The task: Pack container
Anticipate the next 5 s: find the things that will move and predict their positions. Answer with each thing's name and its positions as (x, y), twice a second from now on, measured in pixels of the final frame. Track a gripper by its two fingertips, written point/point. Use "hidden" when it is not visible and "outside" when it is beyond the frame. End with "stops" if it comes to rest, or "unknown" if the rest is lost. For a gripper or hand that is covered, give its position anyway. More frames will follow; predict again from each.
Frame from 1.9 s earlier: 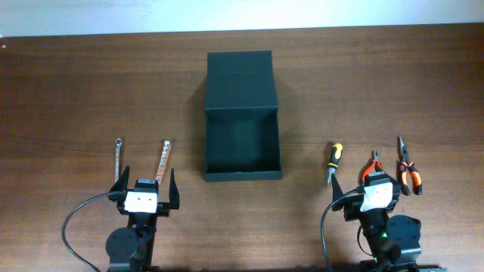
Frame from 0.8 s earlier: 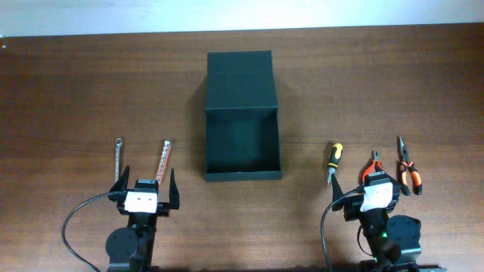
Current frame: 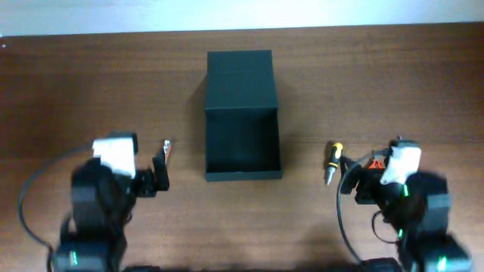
yellow and black screwdriver: (334, 162) (334, 162) (334, 162) (334, 162) (337, 162) (342, 159) (286, 113) (254, 148) (240, 162) stops
robot's left gripper: (118, 152)/(163, 151) (131, 146)/(171, 145) stops
robot's right gripper: (342, 159)/(382, 160) (323, 144)/(359, 149) (315, 147)/(348, 154) (323, 160)/(350, 168) (336, 165)/(341, 166) (339, 165)/(341, 165) (272, 127)/(274, 125) (243, 157)/(244, 155) (270, 113)/(293, 94) (404, 143)/(442, 157) (369, 170)/(401, 182)

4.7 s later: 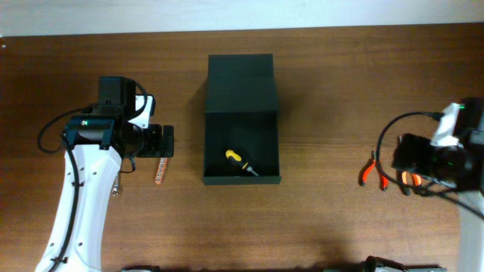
small red-handled cutters: (374, 172) (374, 172) (374, 172) (374, 172) (370, 169) (366, 165) (365, 158) (361, 134) hidden (253, 153) (253, 153)
robot's right gripper: (395, 153)/(432, 167) (364, 171)/(394, 182) (344, 160)/(375, 167) (348, 164)/(379, 171) (348, 167)/(368, 171) (357, 166)/(359, 166) (358, 165)/(358, 165) (334, 113)/(334, 113) (254, 139)/(254, 139) (246, 169)/(255, 149) (309, 90)/(341, 74)

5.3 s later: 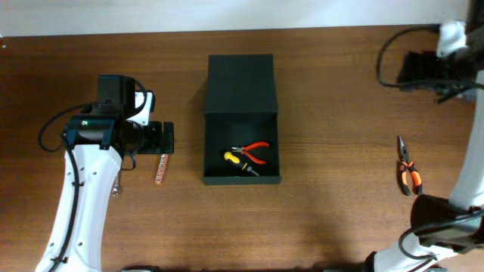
orange and black long-nose pliers: (408, 168) (408, 168) (408, 168) (407, 166) (405, 165) (401, 165) hidden (246, 153) stops
robot's left gripper: (131, 140)/(171, 139) (131, 139)/(171, 138) (131, 138)/(171, 137) (131, 138)/(171, 137) (131, 138)/(171, 137) (131, 138)/(171, 137) (130, 139)/(170, 138) (94, 144)/(137, 135) (95, 145)/(138, 138) (134, 143)/(173, 146) (150, 154)/(183, 158)
robot's right gripper: (399, 85)/(440, 91) (394, 151)/(428, 162) (381, 168)/(413, 178) (380, 166)/(410, 175) (392, 167)/(397, 169) (380, 162)/(381, 162) (277, 108)/(278, 107) (247, 151)/(247, 150) (241, 168)/(254, 140) (370, 53)/(421, 47) (401, 73)/(446, 81)

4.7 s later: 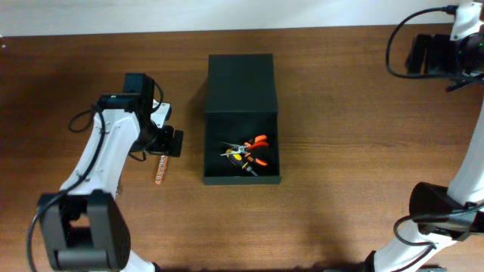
orange socket rail: (163, 162) (163, 162) (175, 155) (231, 120) (238, 134) stops
robot's left gripper: (143, 147)/(179, 150) (151, 157)/(183, 161) (166, 158)/(168, 159) (233, 96)/(235, 99) (242, 133)/(245, 140) (208, 100)/(226, 134) (70, 118)/(113, 116) (110, 164)/(144, 161) (112, 166)/(146, 163) (118, 167)/(138, 165) (125, 166)/(132, 166)
robot's right gripper: (406, 64)/(454, 70) (397, 77)/(441, 84) (396, 77)/(440, 84) (396, 77)/(440, 84) (396, 77)/(440, 84) stops

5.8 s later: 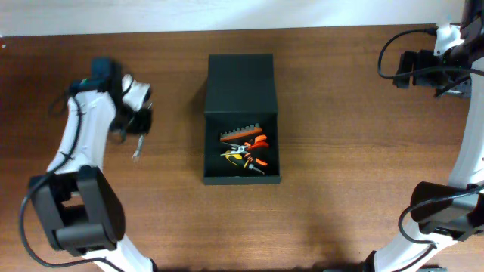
silver wrench: (143, 132) (234, 119) (238, 135) (242, 152) (243, 155) (243, 155) (243, 155) (243, 155) (243, 155) (243, 155) hidden
dark green box with hinged lid: (241, 119) (241, 119) (241, 119) (241, 119) (241, 119) (241, 119) (241, 118) (241, 113) (241, 107) (241, 109) (241, 142)
robot's left gripper: (144, 129)/(146, 129) (242, 126)/(242, 128) (231, 130)/(239, 154) (177, 74)/(177, 74) (200, 109)/(200, 109) (210, 104)/(210, 104) (212, 100)/(212, 100) (213, 84)/(213, 84) (210, 64)/(210, 64) (203, 66)/(203, 66) (210, 63)/(210, 63)
robot's right gripper: (395, 82)/(438, 89) (412, 82)/(456, 92) (408, 81)/(450, 92) (358, 81)/(358, 81) (302, 113)/(302, 113) (287, 114)/(289, 115) (274, 105)/(275, 106) (271, 97)/(271, 97) (274, 72)/(275, 72) (284, 62)/(286, 62) (270, 66)/(274, 65)

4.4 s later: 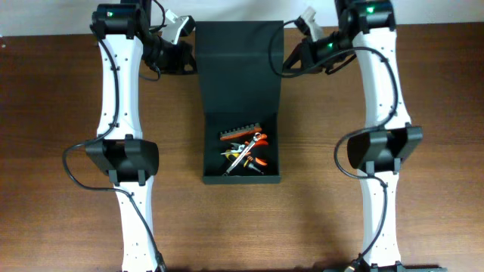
dark green box with hinged lid: (240, 103) (241, 136) (241, 149) stops
robot's left gripper: (201, 67)/(201, 67) (216, 61)/(216, 61) (144, 89)/(144, 89) (126, 147)/(126, 147) (133, 171)/(133, 171) (133, 169)/(133, 169) (111, 193)/(134, 193) (98, 195)/(149, 197) stops
robot's right gripper: (283, 69)/(285, 69) (270, 65)/(273, 64) (346, 53)/(355, 53) (306, 110)/(316, 108) (250, 157)/(255, 153) (293, 112)/(299, 110) (376, 144)/(402, 144) (366, 178)/(412, 182) (381, 190)/(429, 195) (353, 167)/(394, 169) (340, 176)/(379, 173)

